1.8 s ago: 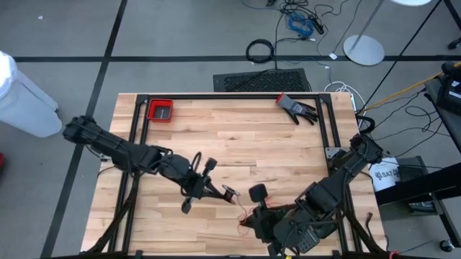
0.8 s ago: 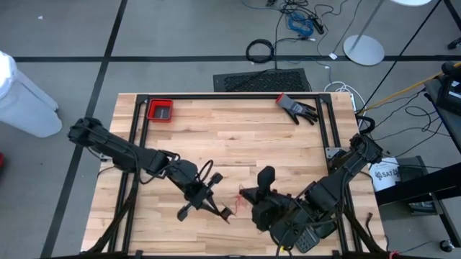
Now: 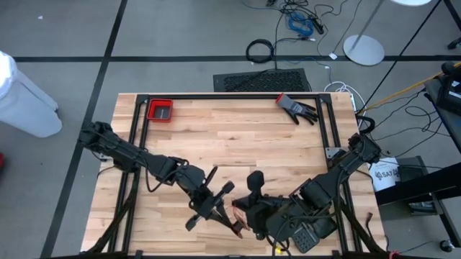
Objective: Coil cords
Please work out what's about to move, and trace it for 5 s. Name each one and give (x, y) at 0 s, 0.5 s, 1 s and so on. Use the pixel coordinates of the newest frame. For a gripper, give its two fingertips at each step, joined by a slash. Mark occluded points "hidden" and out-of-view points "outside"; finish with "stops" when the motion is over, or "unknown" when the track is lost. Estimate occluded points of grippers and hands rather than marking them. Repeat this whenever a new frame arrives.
wire spool: (238, 227) (238, 232) (231, 241) (232, 234) (235, 222) (235, 206) (234, 202) (234, 201) (235, 199) (237, 192) (241, 180)
thin red wire: (239, 218) (236, 219) (228, 223) (231, 217) (234, 215) (239, 217) (240, 217) (240, 217) (240, 216) (242, 213) (246, 209)
robot's left gripper: (230, 227)/(230, 227) (229, 231)/(229, 231) (222, 240)/(222, 241) (224, 230)/(223, 231) (226, 224)/(226, 224) (227, 207)/(227, 207) (227, 205)/(227, 206) (228, 204)/(228, 205) (229, 200)/(229, 202) (230, 190)/(229, 198) (220, 179)/(221, 188)
robot's right gripper: (233, 203)/(233, 203) (231, 205)/(231, 205) (226, 209)/(226, 209) (238, 221)/(237, 219) (245, 215)/(243, 204) (245, 211)/(244, 200) (243, 209)/(243, 197) (240, 202)/(241, 200) (241, 195)/(241, 195) (243, 192)/(243, 192) (247, 186)/(247, 186)

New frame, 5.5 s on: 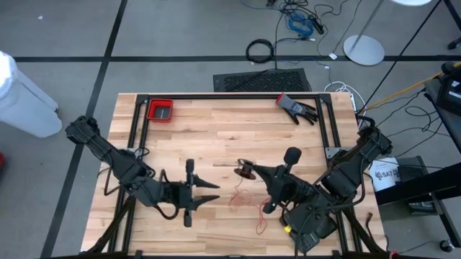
wire spool: (246, 169) (246, 167) (246, 166) (247, 166) (247, 165) (247, 165) (247, 165) (248, 164) (243, 160) (240, 158) (237, 160)
robot's left gripper: (221, 188)/(221, 196) (229, 166)/(234, 183) (239, 170)/(244, 187) (240, 170)/(245, 186) (242, 176)/(244, 185) (242, 178)/(244, 183) (242, 179)/(243, 179) (247, 186)/(247, 186) (254, 184)/(254, 184) (260, 193)/(260, 193) (253, 204)/(253, 204)
robot's right gripper: (254, 166)/(254, 166) (254, 164)/(254, 164) (254, 163)/(254, 163) (255, 163)/(255, 163) (255, 163)/(255, 163) (255, 163)/(255, 163) (255, 163)/(255, 163) (256, 162)/(256, 162) (250, 157)/(250, 157) (245, 156)/(245, 156) (242, 162)/(242, 162)

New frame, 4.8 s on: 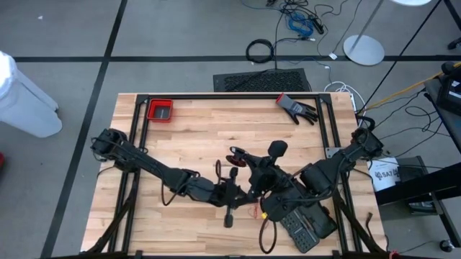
wire spool: (237, 157) (236, 165) (239, 173) (241, 181) (241, 185) (241, 188) (241, 190) (242, 186) (242, 183) (241, 186) (241, 189)
thin red wire: (254, 206) (247, 212) (240, 204) (233, 197) (233, 196) (234, 197) (234, 198) (234, 199) (233, 200) (234, 202) (234, 204)
robot's left gripper: (258, 201)/(258, 201) (243, 204)/(243, 204) (225, 184)/(225, 184) (219, 176)/(219, 176) (220, 174)/(220, 174) (226, 175)/(226, 175) (228, 180)/(228, 180) (225, 180)/(226, 188) (217, 177)/(219, 188) (230, 187)/(232, 196) (234, 188)/(235, 195)
robot's right gripper: (244, 155)/(244, 155) (243, 162)/(243, 162) (243, 168)/(243, 168) (248, 176)/(248, 176) (245, 188)/(245, 188) (246, 187)/(246, 187) (245, 185)/(245, 185) (246, 180)/(246, 180) (246, 179)/(246, 179) (245, 181)/(245, 181) (245, 184)/(245, 184)

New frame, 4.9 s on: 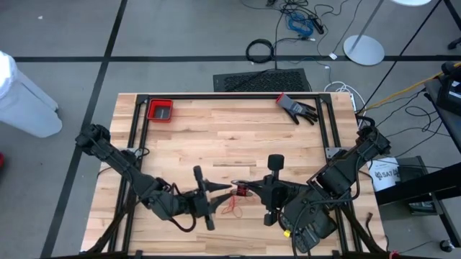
wire spool: (241, 189) (242, 189) (241, 189) (232, 190) (224, 198) (220, 205) (220, 207) (220, 209) (220, 211) (220, 210) (221, 206)
thin red wire: (235, 204) (233, 204) (233, 204) (231, 203) (229, 207) (225, 213) (225, 212) (229, 208) (226, 212) (222, 216) (222, 216)
robot's left gripper: (233, 186)/(234, 193) (235, 193)/(235, 193) (235, 193)/(235, 193) (226, 194)/(226, 194) (214, 207)/(214, 207) (213, 210)/(213, 210) (213, 212)/(213, 212) (213, 213)/(213, 214) (212, 215)/(212, 215) (212, 215)/(212, 215) (213, 209)/(213, 212)
robot's right gripper: (245, 184)/(245, 184) (244, 184)/(244, 184) (246, 190)/(246, 185) (249, 196)/(250, 185) (243, 199)/(243, 188) (230, 210)/(230, 198) (228, 208)/(229, 196) (237, 215)/(237, 203) (231, 208)/(232, 196) (228, 206)/(228, 199) (228, 201)/(228, 201)

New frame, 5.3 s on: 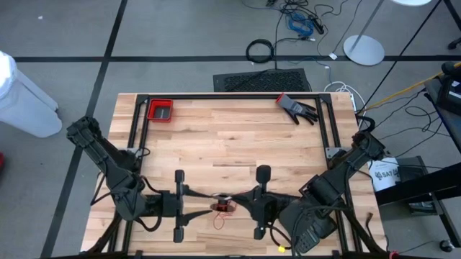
wire spool: (223, 203) (243, 196) (248, 185) (252, 186) (261, 192) (270, 196) (273, 195) (274, 195) (276, 196) stops
thin red wire: (223, 215) (236, 212) (237, 203) (244, 203) (248, 208) (248, 205) (239, 208) (224, 224) (213, 234) (218, 236) (230, 235)
robot's left gripper: (213, 197)/(213, 211) (214, 190)/(215, 209) (230, 183)/(232, 200) (243, 195)/(242, 211) (246, 200)/(244, 215) (246, 204)/(245, 207) (221, 228)/(221, 228) (199, 251)/(199, 251) outside outside outside
robot's right gripper: (232, 197)/(232, 197) (253, 191)/(253, 191) (259, 181)/(259, 181) (263, 182)/(263, 182) (272, 188)/(272, 188) (280, 191)/(280, 191) (284, 190)/(284, 190) (284, 190)/(284, 190) (287, 192)/(287, 192) stops

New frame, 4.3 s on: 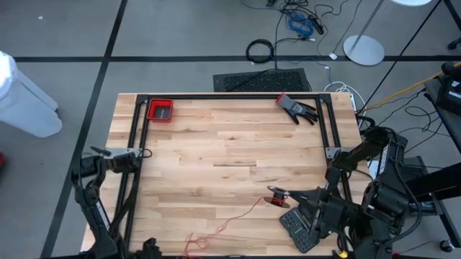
thin red wire: (212, 237) (225, 235) (238, 234) (242, 232) (245, 231) stops
robot's left gripper: outside outside outside (206, 236)/(206, 241) (225, 227)/(226, 243) (226, 237)/(226, 253) (228, 239)/(228, 255) (229, 244)/(229, 255) (230, 246)/(230, 246) (226, 254)/outside (230, 250)/outside

